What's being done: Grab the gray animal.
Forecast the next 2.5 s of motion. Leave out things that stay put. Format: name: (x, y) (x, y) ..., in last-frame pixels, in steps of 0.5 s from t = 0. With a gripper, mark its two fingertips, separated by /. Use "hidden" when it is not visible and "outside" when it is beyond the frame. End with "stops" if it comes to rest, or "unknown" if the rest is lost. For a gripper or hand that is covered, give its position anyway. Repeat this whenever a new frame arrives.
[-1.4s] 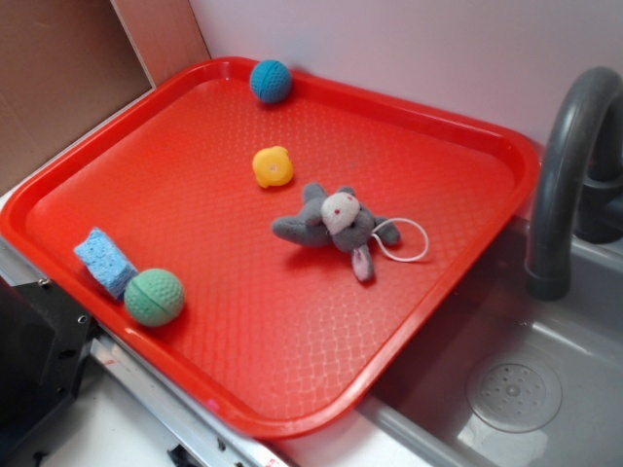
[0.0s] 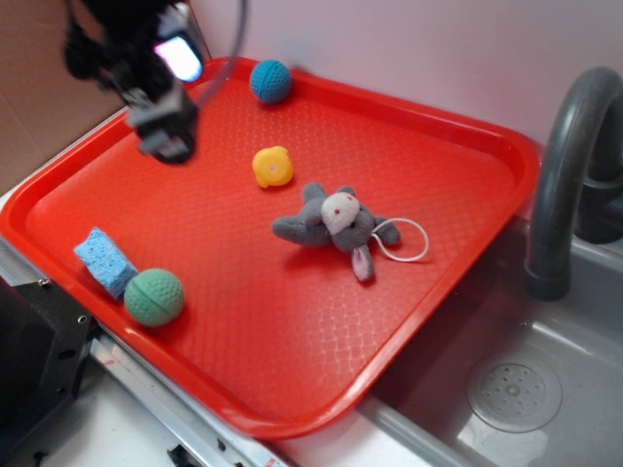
gray plush animal: (336, 226) (336, 226) (335, 225) (299, 186) (242, 121) (185, 57)
robot's right gripper: (204, 82)/(199, 141) (305, 133)/(297, 195) (356, 187)/(342, 244) (363, 210)/(344, 263) (351, 206)/(339, 246) (234, 74)/(247, 101)

